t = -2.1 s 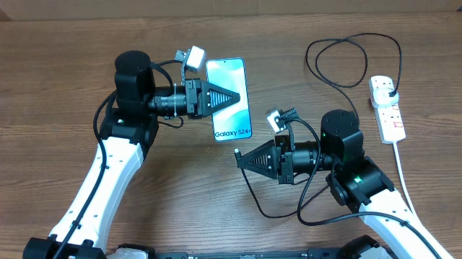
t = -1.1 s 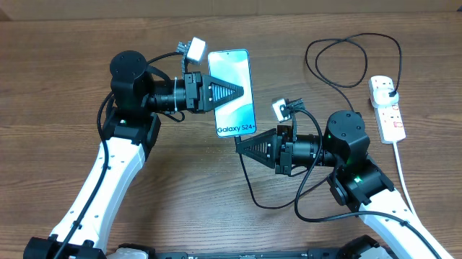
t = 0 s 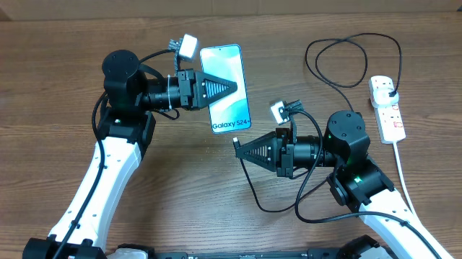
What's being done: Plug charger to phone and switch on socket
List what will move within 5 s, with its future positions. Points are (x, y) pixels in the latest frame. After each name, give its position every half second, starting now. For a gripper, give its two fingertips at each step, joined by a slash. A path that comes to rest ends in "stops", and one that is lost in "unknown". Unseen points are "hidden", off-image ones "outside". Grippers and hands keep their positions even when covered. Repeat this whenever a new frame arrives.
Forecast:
black charger cable plug: (237, 145) (237, 140) (237, 139) (237, 139) (236, 139) (236, 138) (237, 137) (237, 136) (238, 135) (235, 134) (230, 132)
robot's right gripper: (238, 150)/(238, 150) (239, 145)/(239, 145) (239, 145)/(239, 145) (239, 145)/(239, 145) (238, 144)/(238, 144) (238, 142)/(238, 142) (238, 141)/(238, 141) (240, 139)/(240, 139) (242, 137)/(242, 137) (241, 134)/(241, 134) (231, 134)/(231, 134)

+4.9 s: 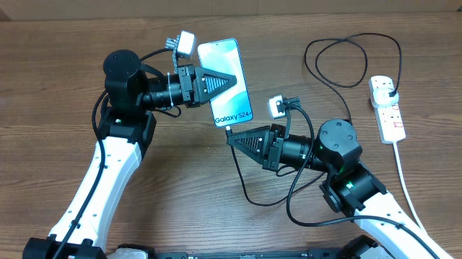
black charger cable plug: (230, 132) (230, 129) (235, 123) (241, 116) (241, 123) (240, 127) (240, 127) (239, 129) stops
robot's right gripper: (231, 135)/(231, 135) (232, 132)/(232, 132) (241, 120)/(241, 120) (243, 121)/(243, 121) (243, 126)/(243, 126) (242, 131)/(242, 131) stops

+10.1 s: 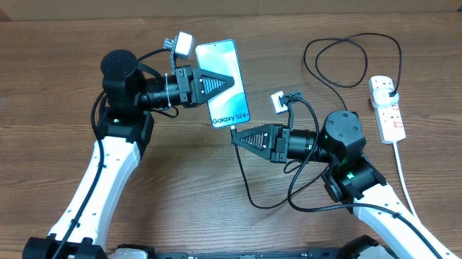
Galaxy S24+ phone: (223, 83) (226, 85) (227, 89) (227, 92) (229, 96) (237, 107) (238, 111) (239, 113) (240, 115) (242, 116) (245, 120)
black charger cable plug: (234, 132) (235, 132) (234, 136) (234, 138) (234, 143) (238, 155) (236, 159) (237, 160) (238, 162) stops
robot's left gripper: (233, 82)/(233, 82) (237, 83)/(237, 83) (238, 89)/(238, 89) (238, 90)/(238, 90) (237, 94)/(237, 94) (245, 105)/(246, 105) (247, 110)/(247, 110) (247, 111)/(247, 111) (249, 114)/(249, 114) (249, 115)/(249, 116) (249, 109)/(252, 114)
robot's right gripper: (235, 135)/(235, 135) (235, 136)/(235, 136) (235, 139)/(235, 139) (235, 140)/(235, 140) (235, 142)/(235, 142) (237, 128)/(242, 127) (237, 138)/(239, 133) (237, 142)/(238, 138) (237, 142)/(238, 141) stops

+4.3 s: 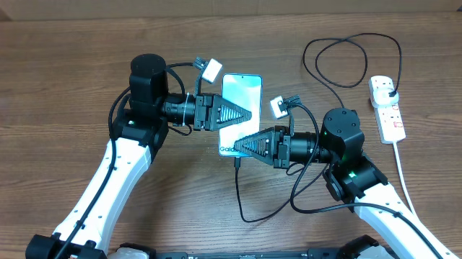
Galaxy S24+ phone: (240, 115) (243, 118) (246, 122) (249, 124) (251, 126) (254, 124) (253, 126) (249, 128) (245, 130) stops
black charger cable plug: (238, 162) (240, 162) (242, 163) (243, 162) (244, 160) (246, 157) (245, 157) (241, 159) (237, 160) stops
robot's left gripper: (249, 115)/(249, 115) (250, 114)/(251, 117) (240, 104)/(250, 104) (189, 120)/(218, 110) (175, 122)/(207, 111) stops
robot's right gripper: (238, 143)/(238, 143) (238, 142)/(238, 142) (242, 147)/(242, 147) (244, 148)/(244, 148) (246, 147)/(246, 147) (250, 144)/(250, 144) (249, 145)/(249, 145) (241, 145)/(241, 145) (237, 148)/(238, 149) (235, 147)/(240, 149) (233, 145)/(243, 148)

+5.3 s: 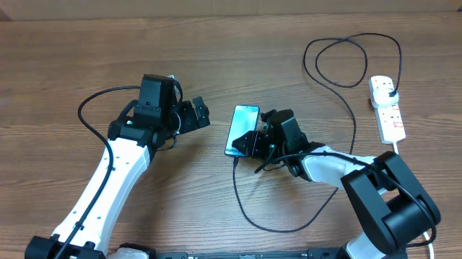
robot's right gripper: (236, 143)/(247, 148) (239, 142)/(250, 146) (249, 140)/(260, 145) (283, 122)/(304, 132) (365, 114)/(388, 132) (399, 95)/(427, 121) (408, 103)/(433, 130) (405, 107)/(428, 133) (402, 109)/(423, 135) stops

